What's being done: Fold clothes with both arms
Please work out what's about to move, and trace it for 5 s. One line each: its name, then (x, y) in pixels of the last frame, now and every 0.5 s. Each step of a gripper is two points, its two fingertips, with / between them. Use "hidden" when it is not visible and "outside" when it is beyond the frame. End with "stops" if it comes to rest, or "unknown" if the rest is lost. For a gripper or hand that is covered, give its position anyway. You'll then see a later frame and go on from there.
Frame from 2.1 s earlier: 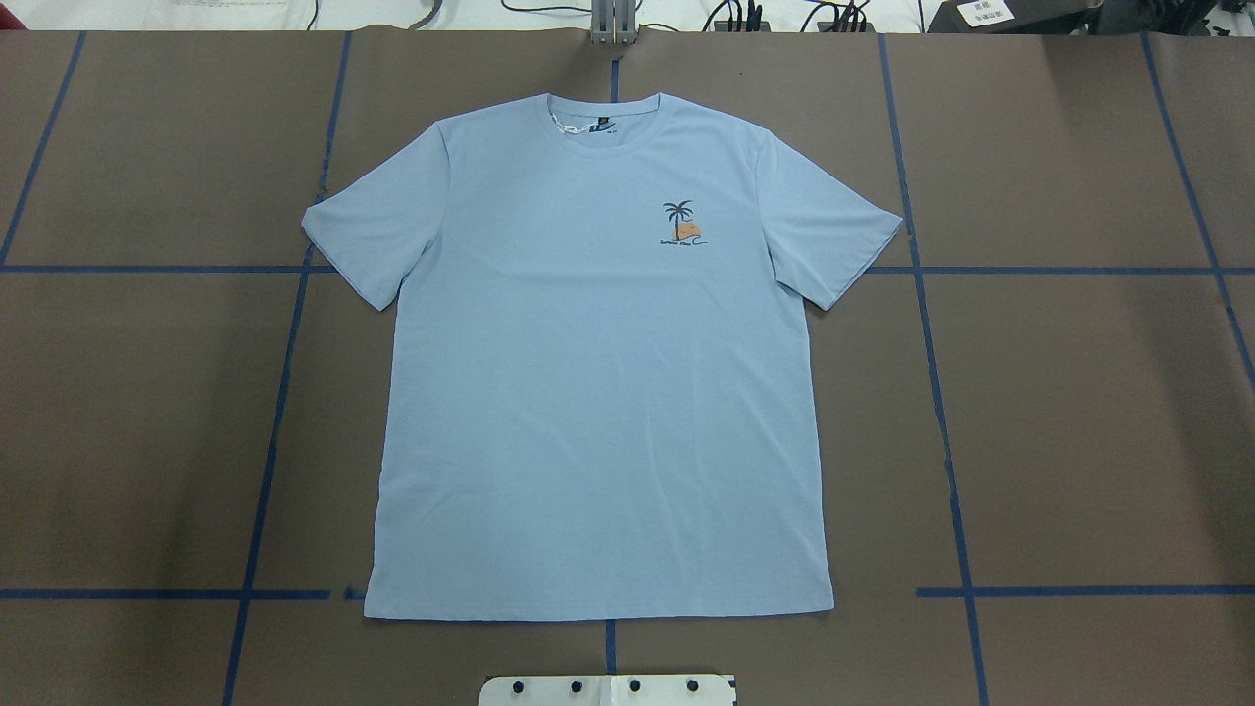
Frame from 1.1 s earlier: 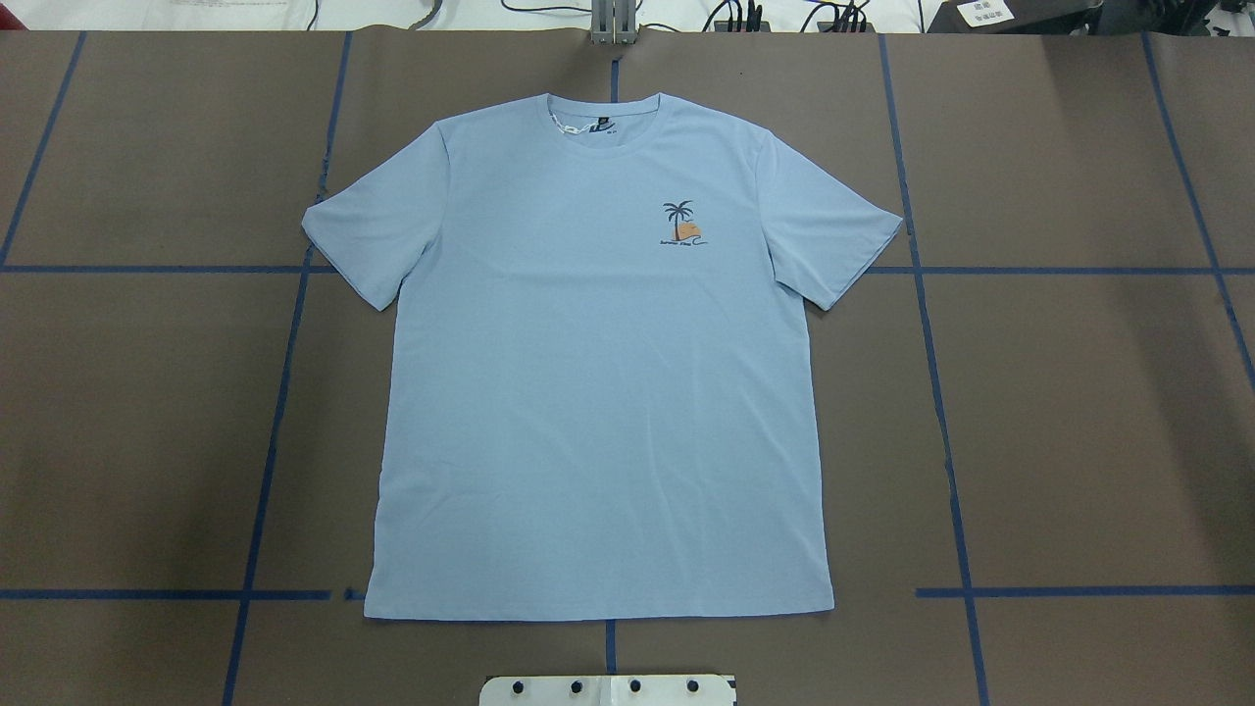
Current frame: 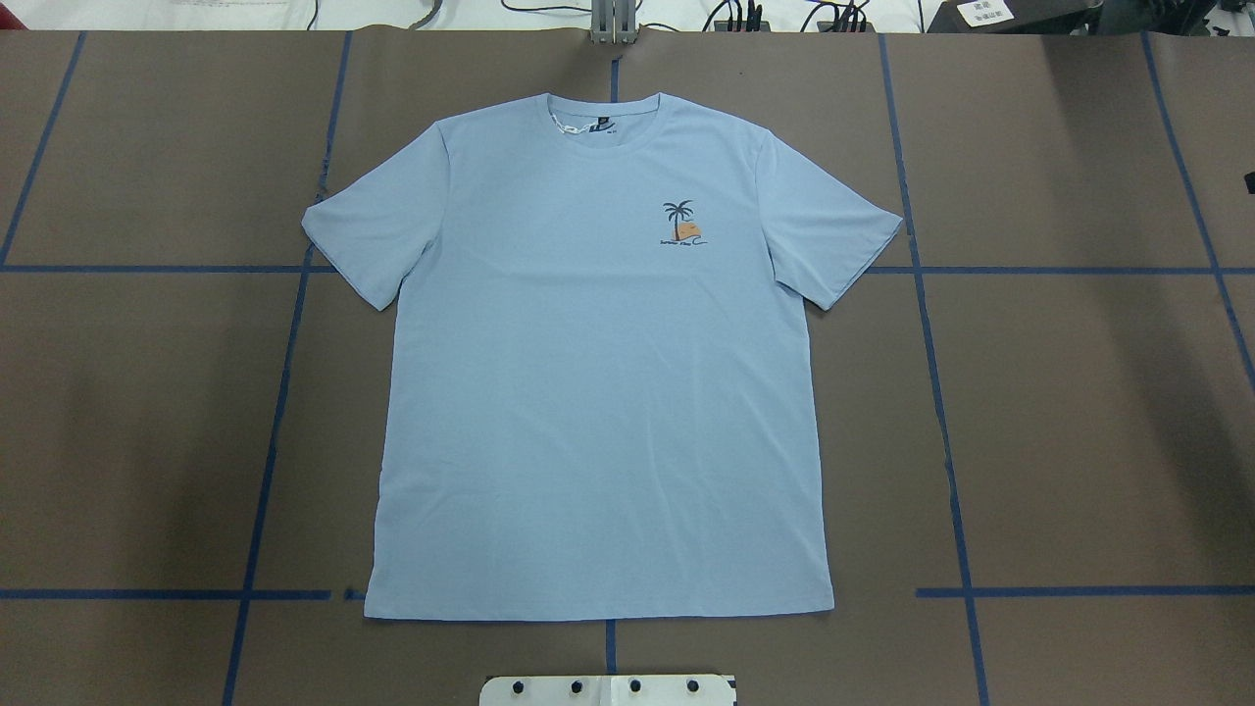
robot's right gripper: (1190, 174)/(1250, 171) (992, 177)/(1049, 179) (902, 220)/(950, 218) (885, 228)/(915, 226) (884, 223)/(905, 221) (889, 222)/(908, 220) (892, 216)/(892, 216) (853, 192)/(853, 192) (744, 192)/(744, 192) (698, 204)/(698, 204) (668, 203)/(686, 203)

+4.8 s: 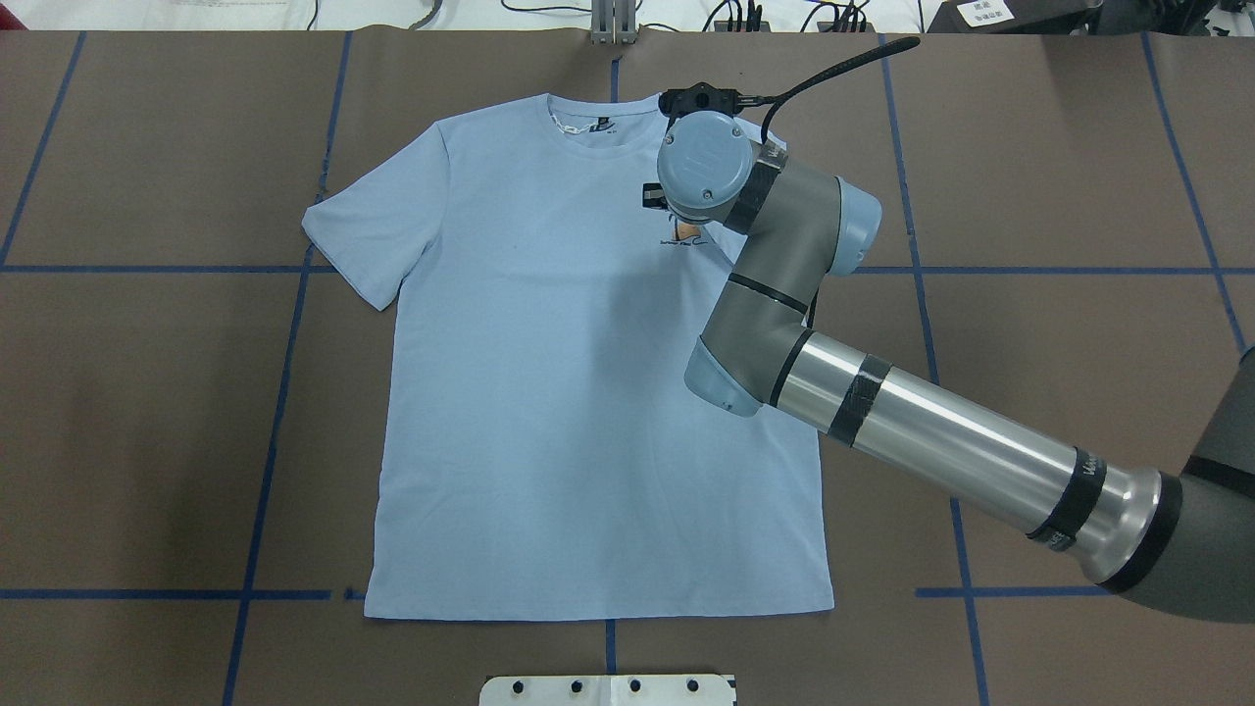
robot's left gripper: outside outside outside (96, 166)/(155, 174) (227, 193)/(277, 191) (294, 221)/(327, 219) (302, 224)/(326, 222) (331, 212)/(332, 212) (410, 208)/(410, 208) (477, 227)/(478, 227) (494, 226)/(495, 226)
robot's right gripper: (689, 206)/(690, 206) (641, 189)/(690, 191) (689, 145)/(761, 140) (849, 95)/(919, 82) (1000, 80)/(1066, 64) (1015, 83)/(1080, 66) (1014, 84)/(1080, 68) (1013, 85)/(1079, 67) stops

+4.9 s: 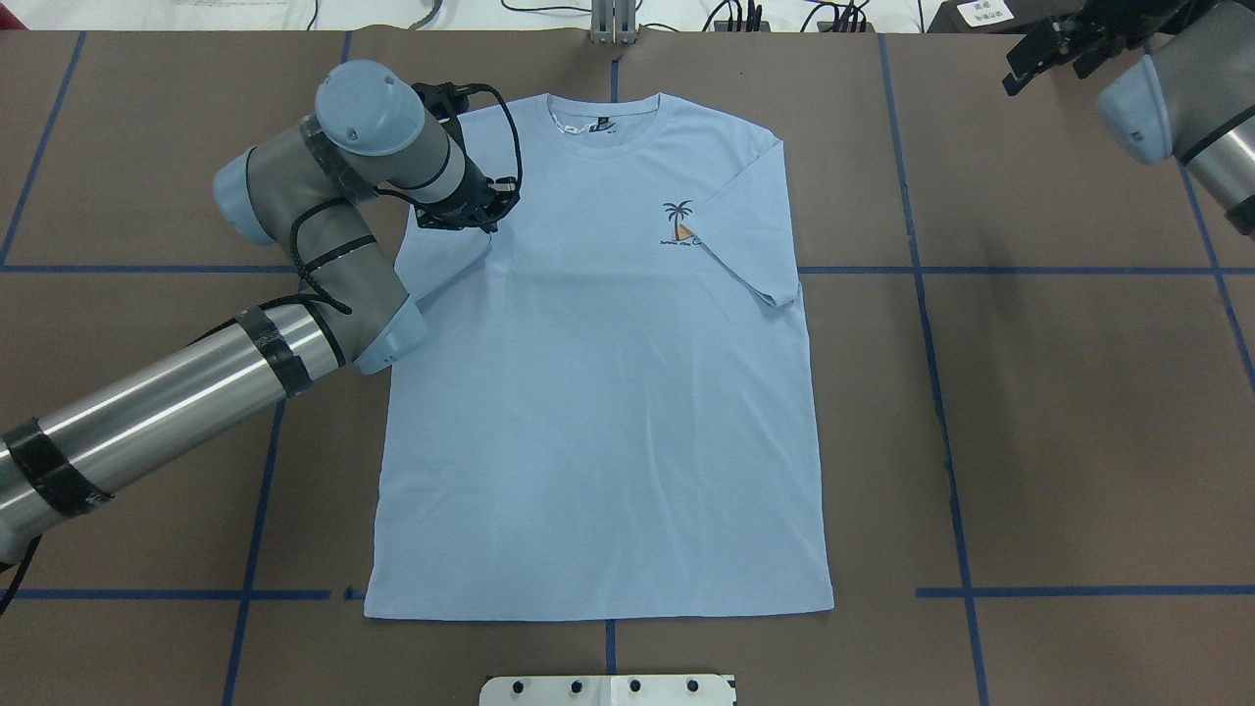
robot's left gripper: (493, 226)/(494, 226) (492, 225)/(495, 224) (441, 245)/(496, 233) (395, 330)/(461, 318) (356, 462)/(424, 447) (365, 559)/(421, 542) (359, 606)/(412, 594) (367, 614)/(408, 604) (389, 611)/(395, 609) stops
robot's right gripper: (1008, 90)/(1074, 73) (996, 97)/(1061, 81) (909, 178)/(979, 175) (864, 333)/(935, 347) (830, 484)/(903, 509) (806, 551)/(879, 576) (805, 555)/(879, 580) (807, 555)/(880, 579) (809, 554)/(882, 579) (814, 566)/(885, 591) (816, 585)/(871, 612)

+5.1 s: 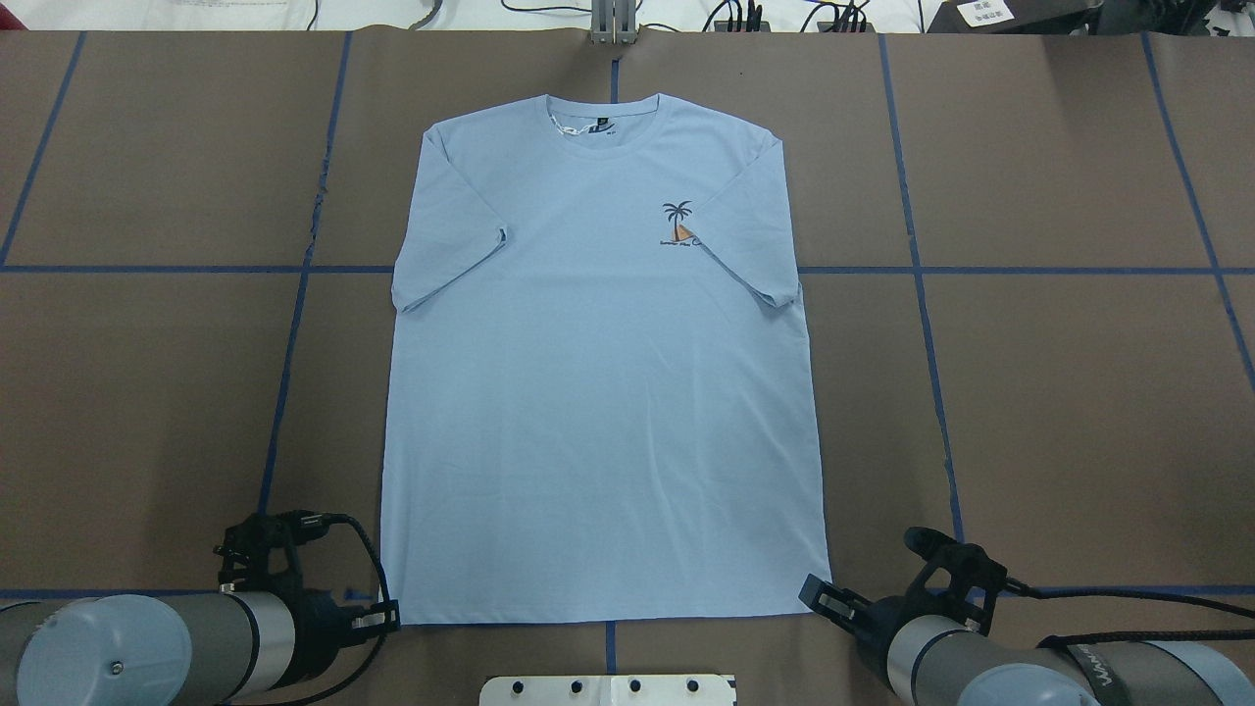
light blue T-shirt: (604, 371) (604, 371) (604, 371) (604, 372) (606, 377) (596, 401) (594, 315) (591, 297) (588, 280) stops
robot's left gripper: (391, 618)/(392, 618) (397, 619)/(398, 619) (398, 619)/(399, 619) (399, 619)/(400, 619) (403, 639)/(404, 639) (373, 592)/(374, 592) (365, 386)/(366, 386) (361, 268)/(362, 268) (369, 209)/(370, 209) (381, 194)/(382, 194) (392, 190)/(393, 190)
robot's right gripper: (813, 586)/(865, 613) (801, 589)/(843, 611) (816, 586)/(831, 594) (828, 588)/(828, 588) (848, 575)/(849, 575) (864, 520)/(864, 520) (822, 343)/(822, 343) (808, 219)/(809, 219) (791, 156)/(791, 156) (778, 149)/(778, 149) (767, 161)/(768, 161)

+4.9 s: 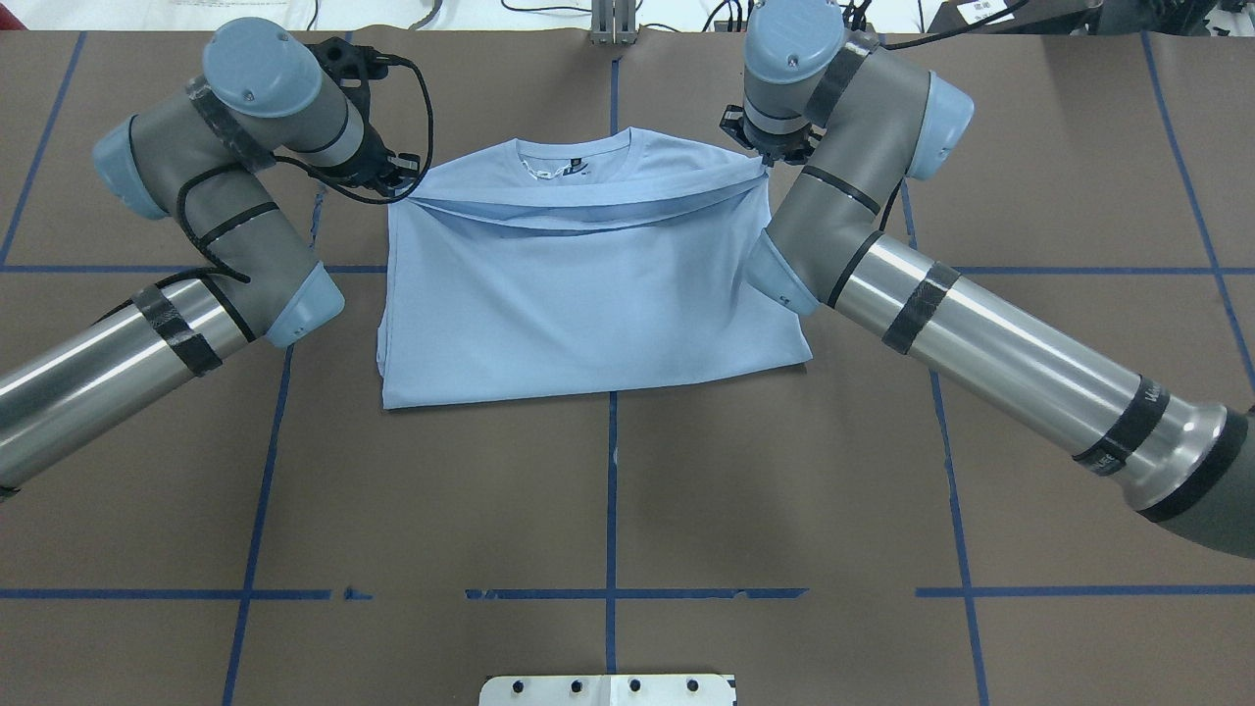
robot's left gripper: (392, 190)/(393, 190) (392, 191)/(393, 191) (392, 190)/(392, 190) (387, 189)/(397, 190) (350, 188)/(415, 195) (332, 285)/(397, 291) (351, 357)/(410, 358) (373, 370)/(405, 368) (378, 383)/(410, 381) (391, 396)/(412, 395) (370, 378)/(371, 378)
robot's right gripper: (769, 159)/(770, 160) (760, 160)/(760, 161) (752, 156)/(753, 156) (743, 153)/(747, 154) (751, 128)/(799, 133) (758, 128)/(826, 132) stops

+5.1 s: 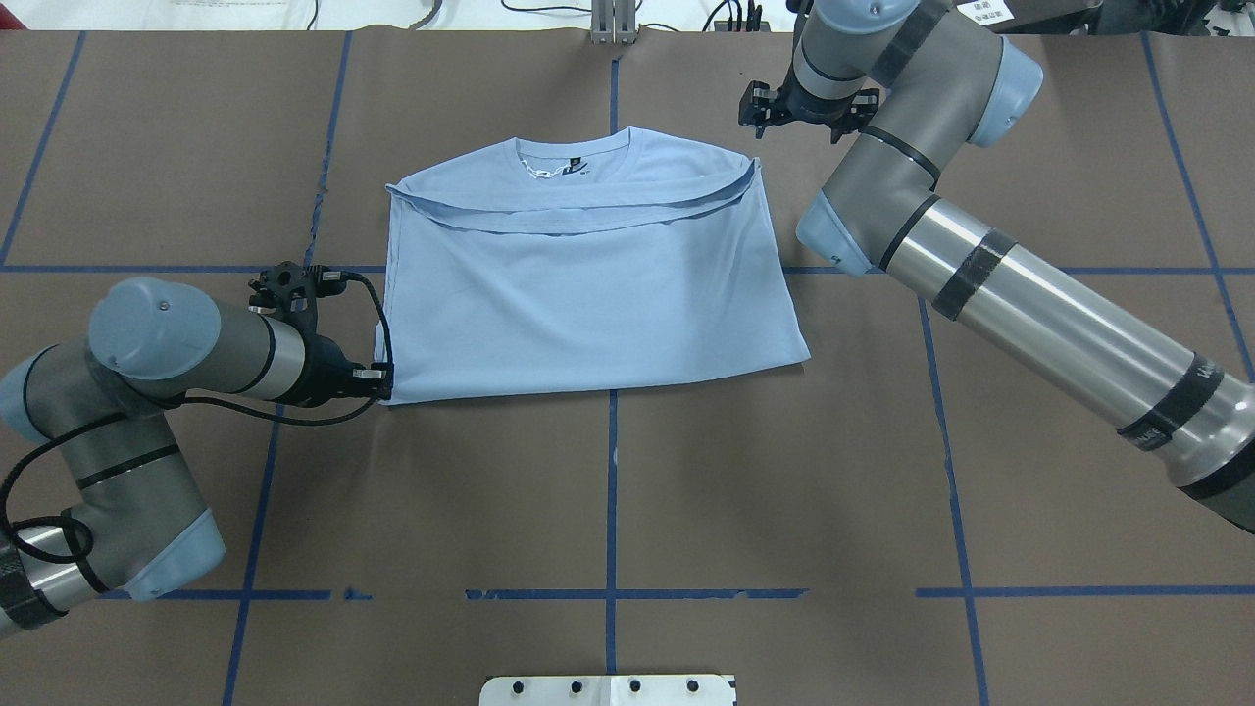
light blue T-shirt: (588, 271) (508, 253) (473, 235) (443, 218) (418, 204) (418, 204) (418, 204) (418, 204) (418, 204) (455, 219) (502, 239)
robot's left gripper: (359, 367)/(360, 367) (272, 235)/(273, 235) (248, 115)/(249, 115) (204, 87)/(222, 94) (189, 83)/(253, 108) stops
robot's right gripper: (760, 135)/(828, 139) (757, 135)/(825, 140) (752, 134)/(821, 138) (720, 158)/(788, 165) (623, 189)/(688, 201) (563, 228)/(622, 238) (566, 245)/(611, 252) (566, 253)/(608, 259) (580, 258)/(593, 260) (589, 251)/(591, 252) (634, 247)/(635, 247)

